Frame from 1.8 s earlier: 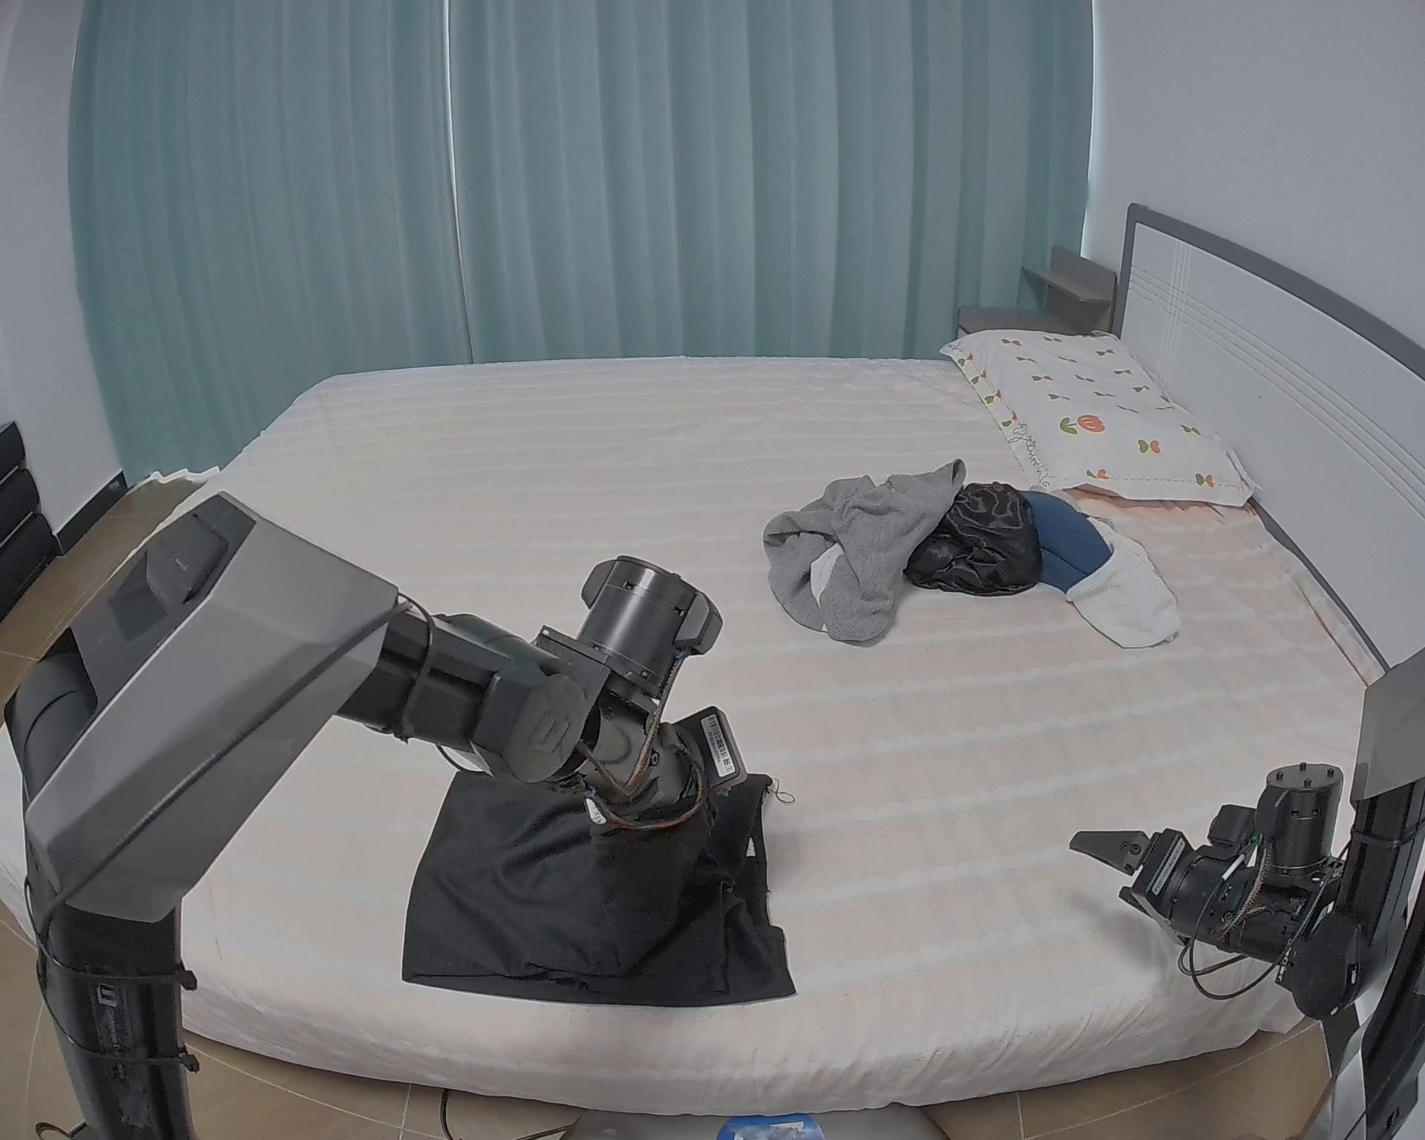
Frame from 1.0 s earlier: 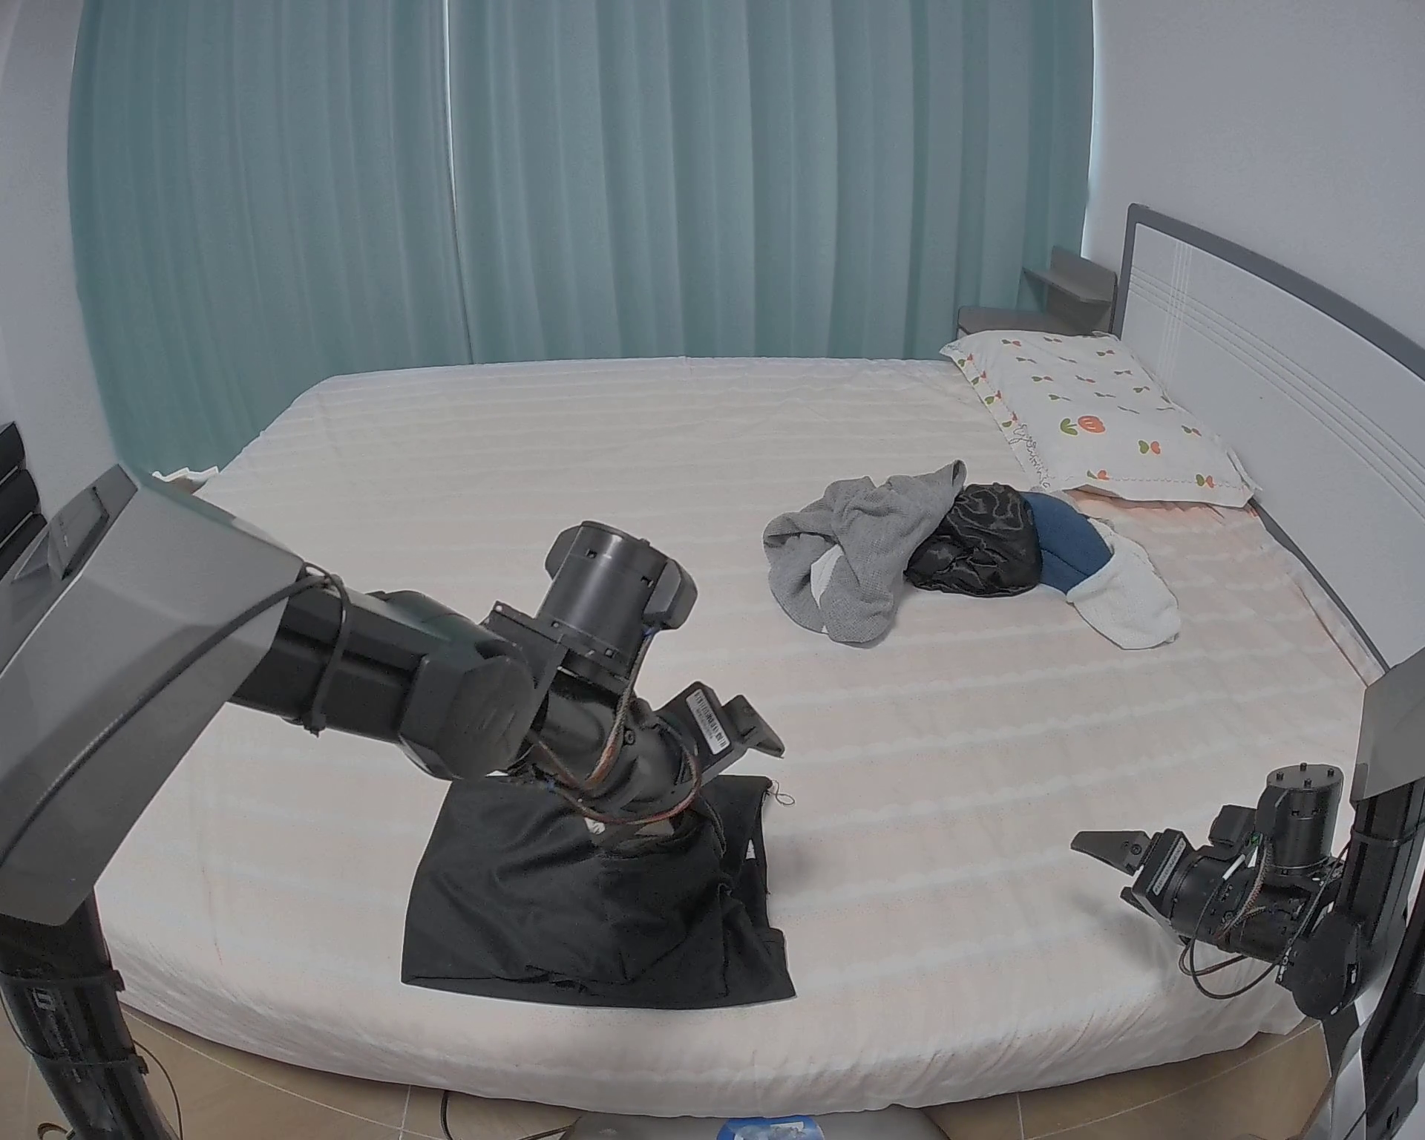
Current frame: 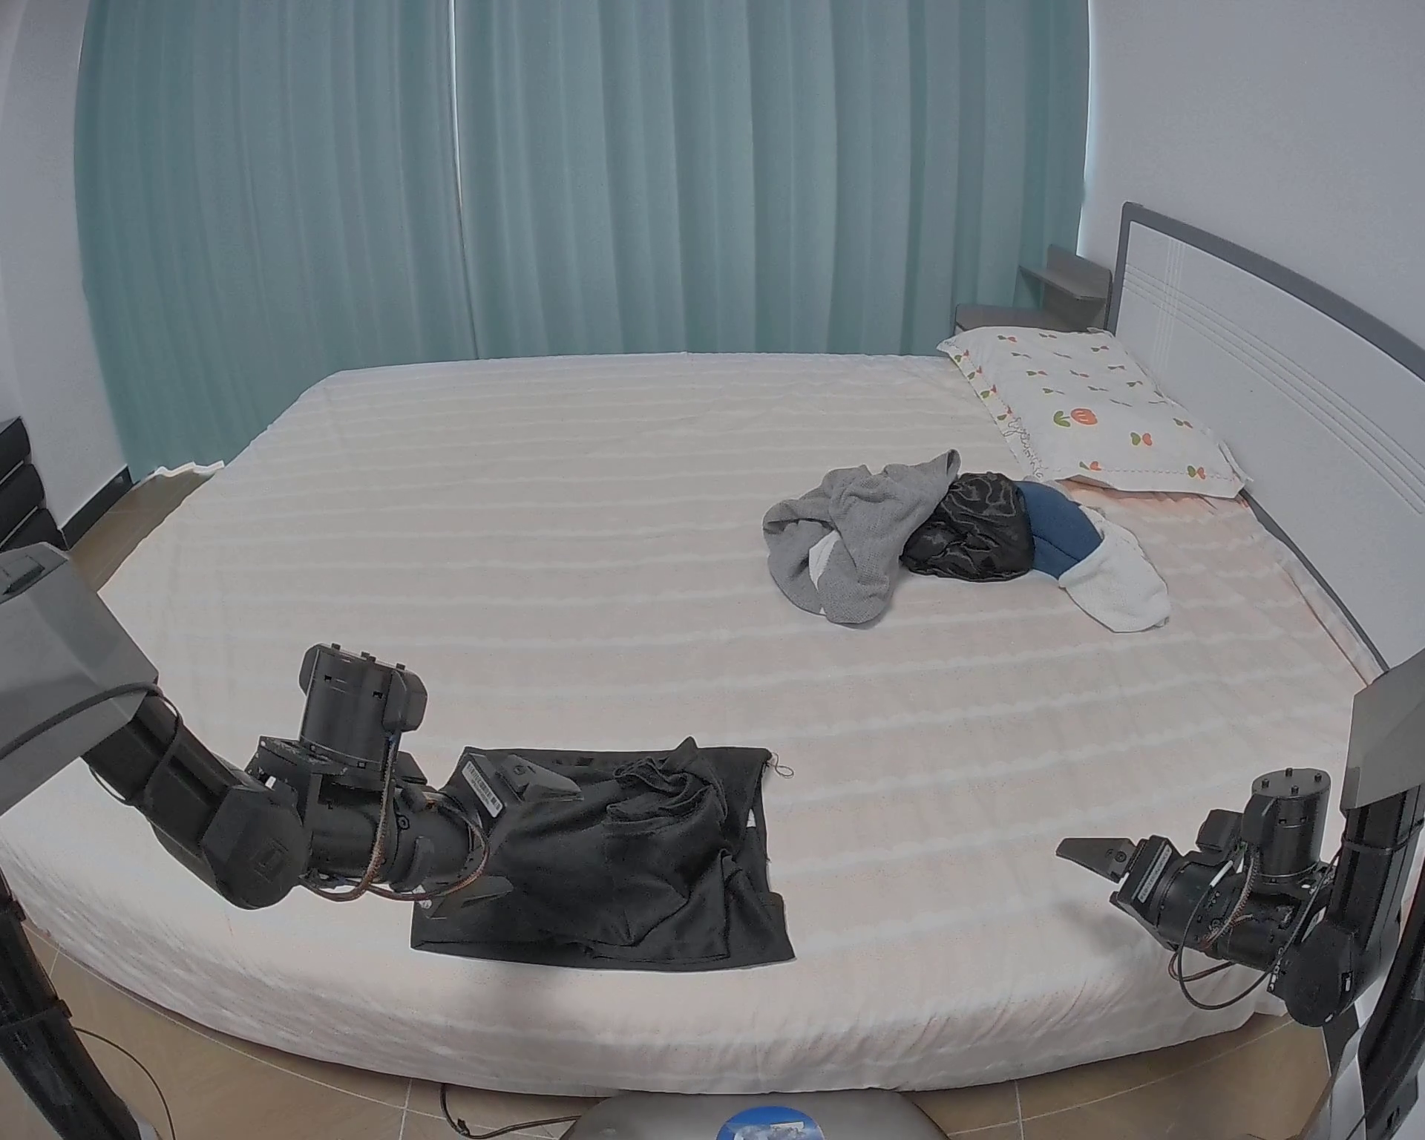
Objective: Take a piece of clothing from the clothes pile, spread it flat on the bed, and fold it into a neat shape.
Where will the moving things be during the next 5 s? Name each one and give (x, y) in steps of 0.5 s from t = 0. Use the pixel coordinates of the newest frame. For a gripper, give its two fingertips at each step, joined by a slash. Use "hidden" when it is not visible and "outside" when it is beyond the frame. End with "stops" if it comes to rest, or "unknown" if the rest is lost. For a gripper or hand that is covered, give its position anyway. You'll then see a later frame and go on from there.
black trousers: (606, 859) (672, 859) (737, 858) (804, 859) (857, 864) stops
robot's left gripper: (510, 885)/(575, 795) (478, 858)/(524, 758) (477, 862)/(522, 765) (478, 868)/(525, 773) stops
robot's right gripper: (1066, 837)/(1117, 887) (1040, 843)/(1111, 867) (965, 823)/(1052, 838) (864, 805)/(970, 810) (881, 825)/(988, 821) (975, 856)/(1078, 853) (1052, 865)/(1145, 874) (1007, 828)/(1088, 856) (1051, 875)/(1056, 877) (1030, 866)/(1090, 887) (969, 782)/(1050, 812)

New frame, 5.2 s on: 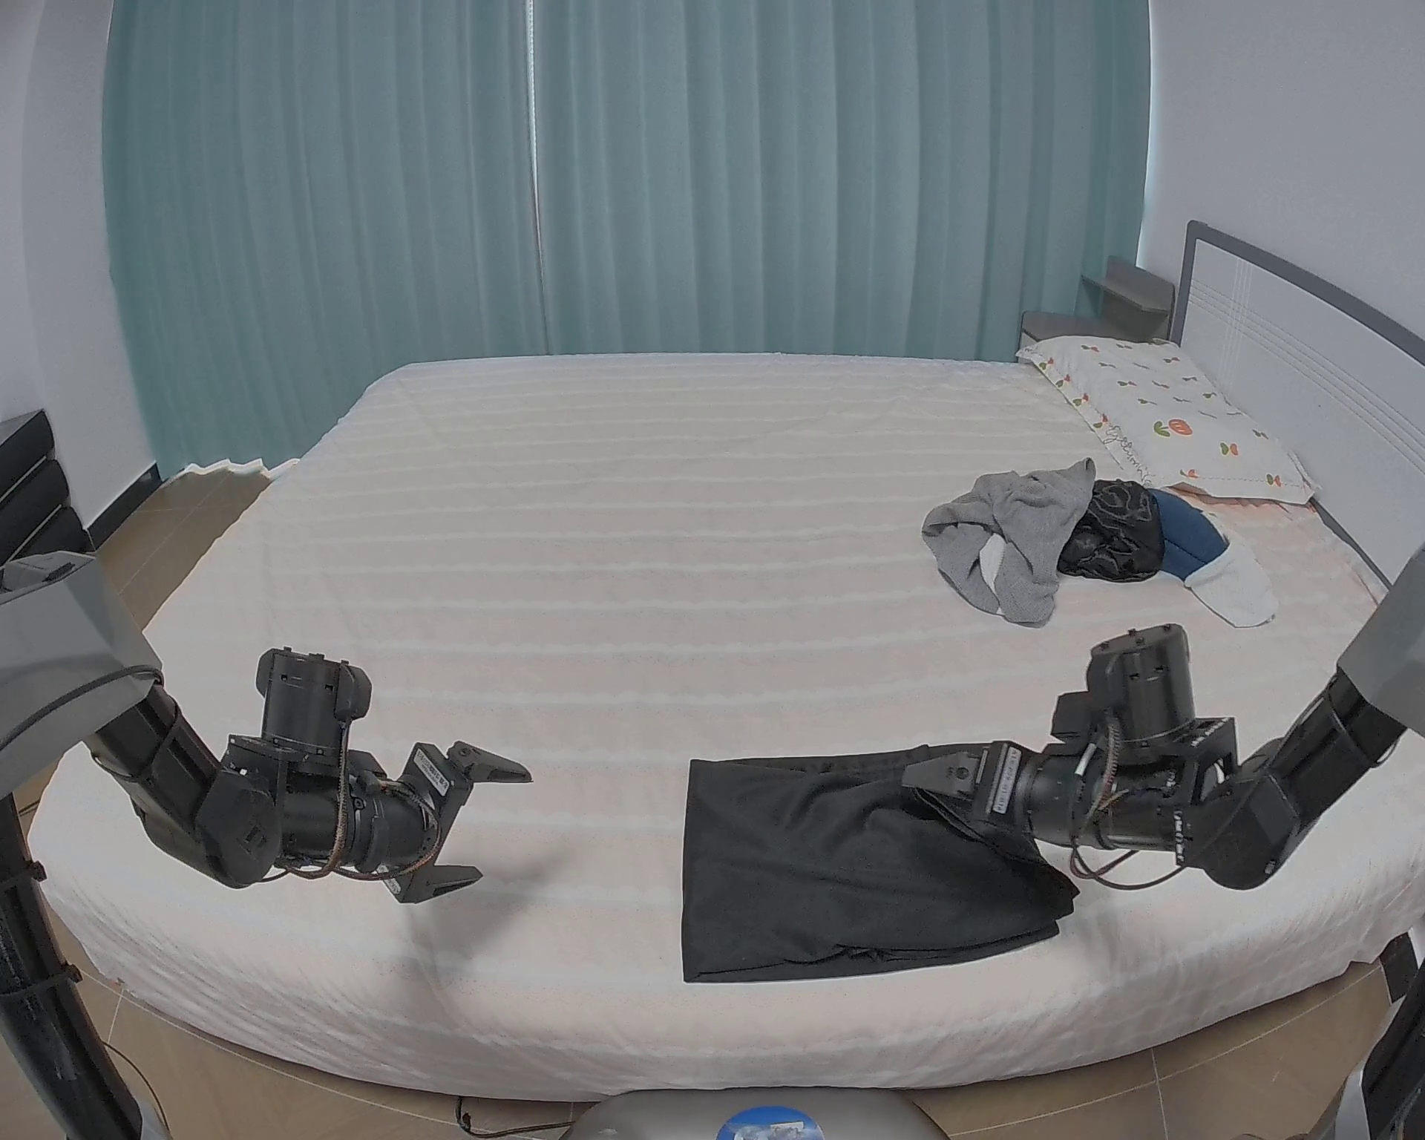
black trousers: (866, 864) (867, 864) (868, 864) (866, 863) (845, 864) (797, 871) stops
robot's left gripper: (480, 873)/(528, 779) (479, 874)/(529, 782) (479, 875)/(529, 783) (481, 871)/(531, 780) (498, 865)/(550, 774) (508, 813)/(571, 735) (571, 793)/(650, 737) (622, 790)/(643, 776) (619, 780)/(623, 776) stops
robot's right gripper: (895, 760)/(981, 793) (812, 780)/(902, 810) (933, 718)/(1010, 760) (998, 701)/(1063, 756) (995, 711)/(1056, 769) (956, 723)/(1015, 783) (923, 707)/(981, 765) (902, 721)/(962, 776) (917, 739)/(956, 776) (960, 761)/(963, 764) (971, 763)/(974, 766)

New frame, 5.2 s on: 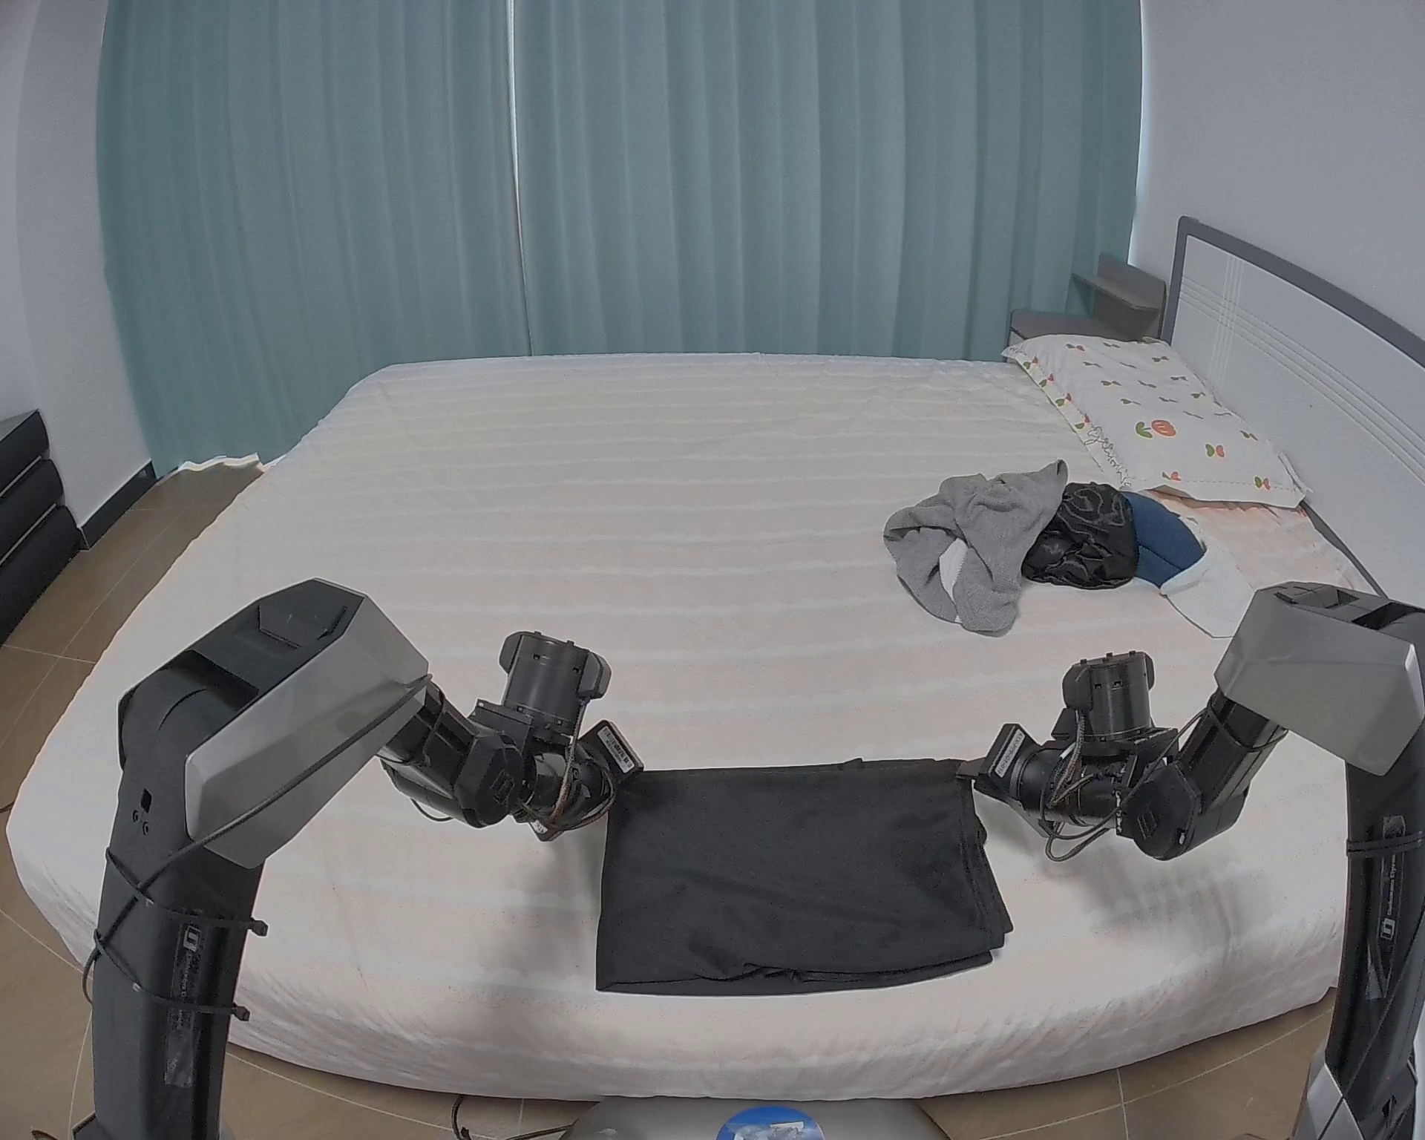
robot's left gripper: (596, 795)/(626, 772) (557, 808)/(627, 744) (539, 814)/(604, 742) (538, 810)/(603, 738) (538, 809)/(603, 736) (538, 809)/(603, 737) (540, 810)/(606, 738) (541, 810)/(609, 740) (541, 811)/(610, 742) (542, 812)/(610, 743) (546, 814)/(619, 749)
robot's right gripper: (960, 756)/(983, 777) (959, 741)/(1021, 797) (946, 857)/(1017, 895) (997, 924)/(1003, 925) (1012, 932)/(1020, 934) (962, 795)/(1028, 835) (933, 713)/(982, 757) (964, 736)/(967, 739) (945, 715)/(990, 760) (948, 751)/(957, 761) (975, 737)/(977, 740)

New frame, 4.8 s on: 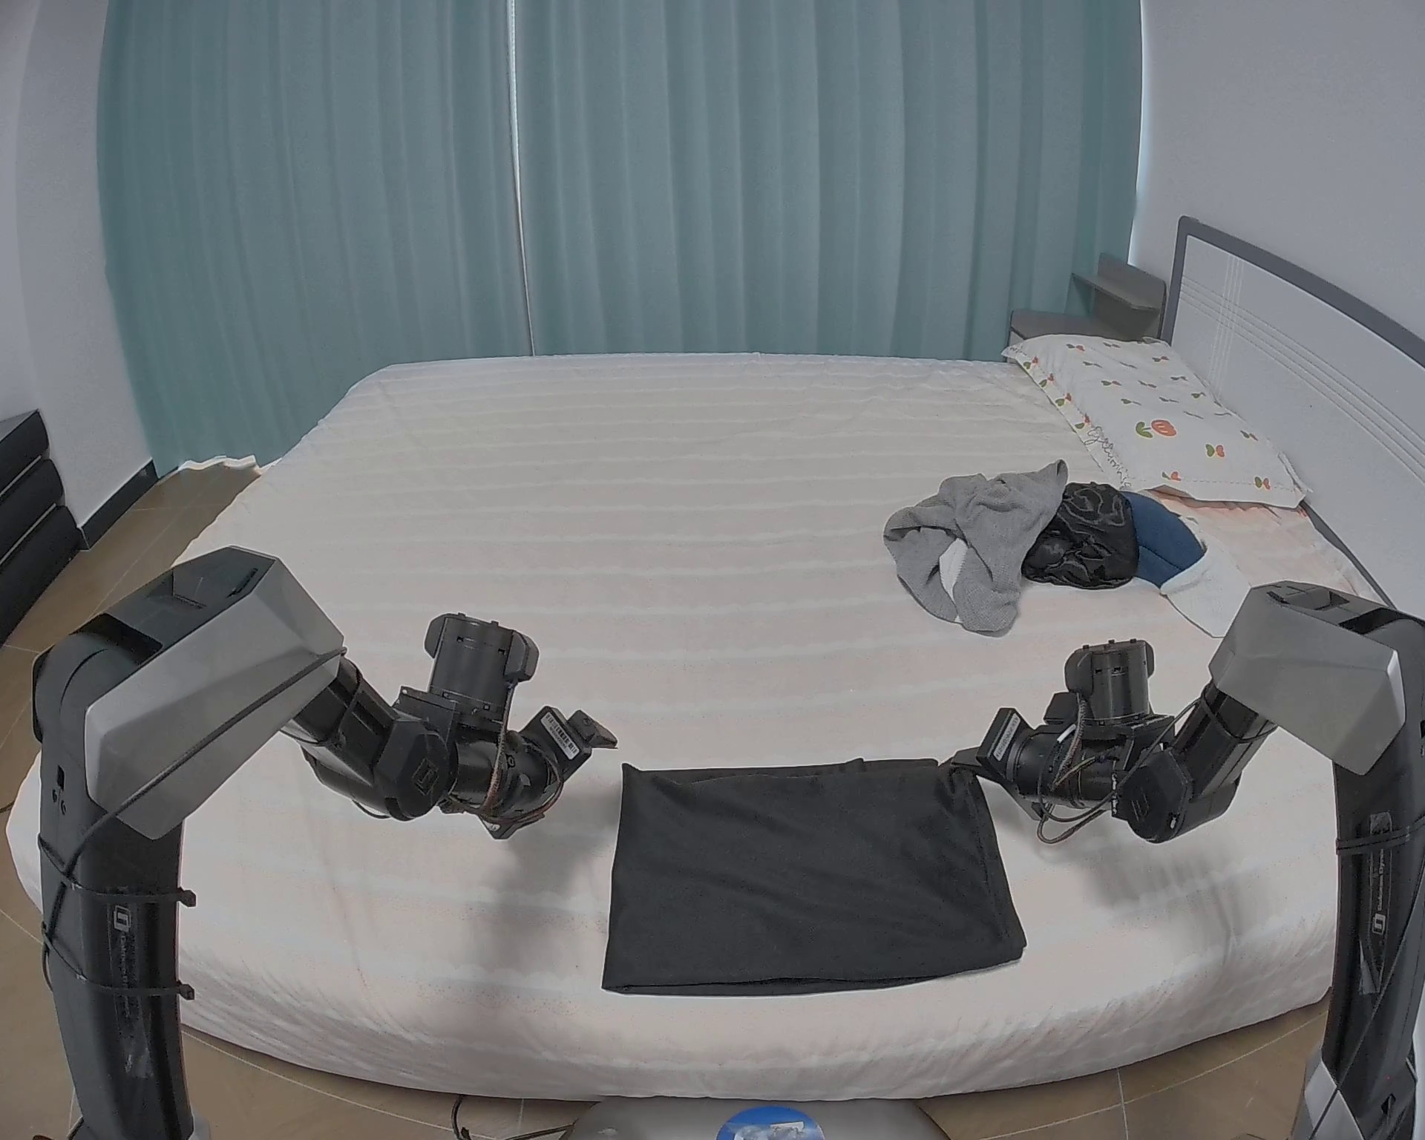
black trousers: (808, 877) (813, 873) (813, 873) (811, 873) (810, 871) (810, 871) (810, 872) (810, 870) (810, 867) (809, 859) (807, 847)
robot's left gripper: (541, 812)/(611, 745) (559, 812)/(634, 751) (606, 805)/(684, 748) (642, 784)/(648, 780) (629, 781)/(633, 777) (612, 793)/(647, 766) (584, 803)/(652, 736) (542, 823)/(607, 748) (548, 844)/(613, 767) (569, 839)/(651, 784) (603, 835)/(690, 792)
robot's right gripper: (961, 747)/(964, 749) (980, 734)/(982, 738) (976, 736)/(978, 739) (974, 737)/(977, 740) (979, 732)/(981, 735) (973, 734)/(980, 742) (953, 700)/(1005, 758) (989, 761)/(1045, 823) (995, 823)/(1052, 878) (991, 842)/(1048, 894) (988, 844)/(1046, 896)

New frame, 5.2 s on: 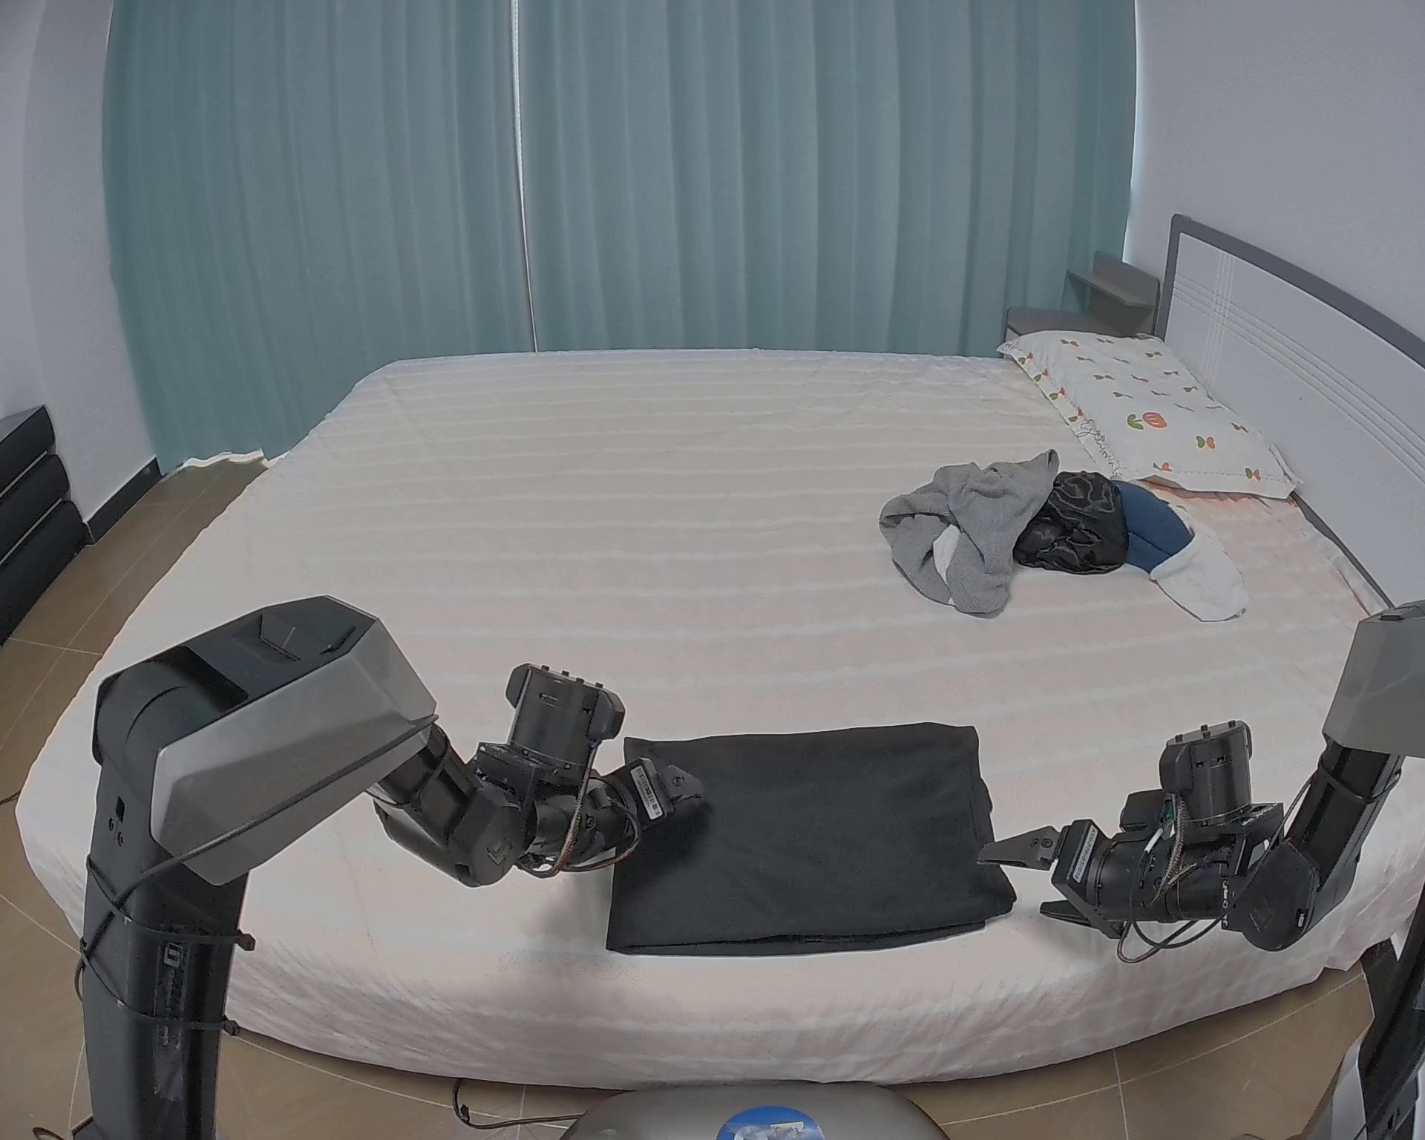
black trousers: (806, 842) (804, 842) (802, 843) (799, 844) (794, 845) (789, 849) (781, 854) (781, 857) stops
robot's left gripper: (611, 834)/(697, 792) (650, 822)/(656, 819) (642, 823)/(648, 820) (632, 820)/(638, 817) (619, 818)/(625, 814) (615, 819)/(620, 815) (610, 822)/(616, 818) (607, 818)/(613, 814) (604, 822)/(610, 818) (598, 834)/(604, 829) (596, 837)/(602, 833)

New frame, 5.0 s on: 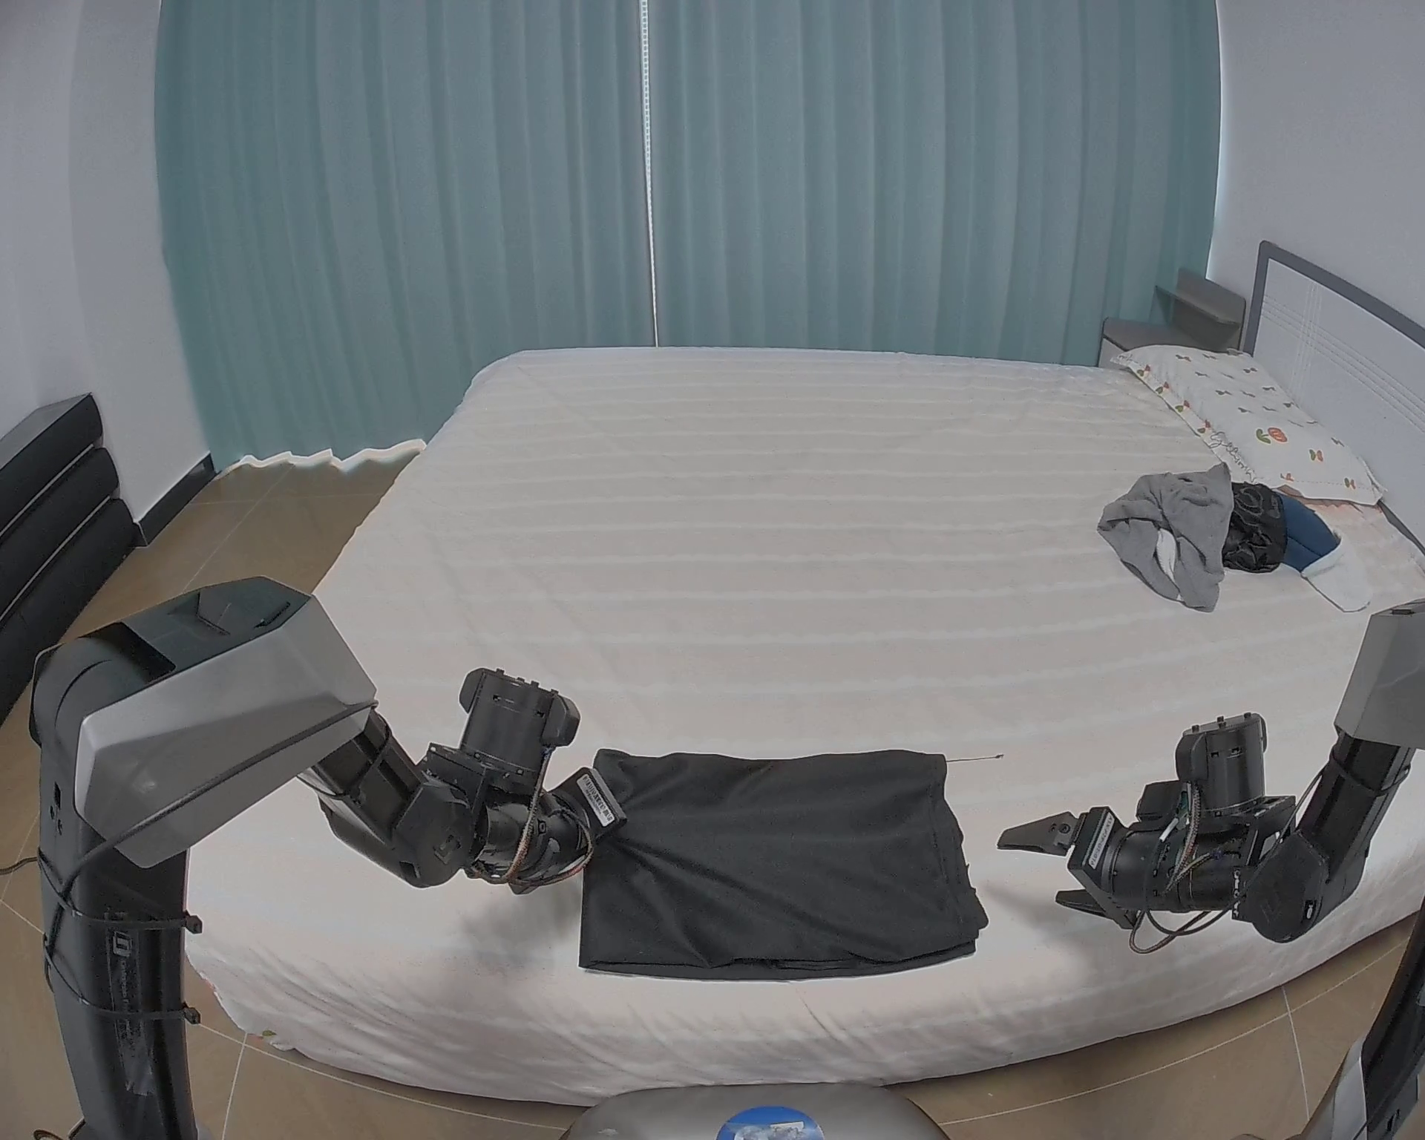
robot's left gripper: (596, 837)/(602, 833) (600, 846)/(606, 842) (565, 875)/(649, 818) (499, 800)/(574, 725) (323, 696)/(403, 608) (124, 688)/(201, 610) outside/(26, 724) outside outside outside/(6, 877) (6, 921)/(91, 942)
robot's right gripper: (1005, 829)/(1060, 885) (1005, 829)/(1061, 885) (1006, 830)/(1061, 885) (1025, 786)/(1086, 840) (1147, 718)/(1213, 749) (1276, 810)/(1335, 801) (1325, 894)/(1387, 842) (1336, 941)/(1403, 870) (1353, 962)/(1420, 890) (1389, 906)/outside (1333, 962)/(1413, 902)

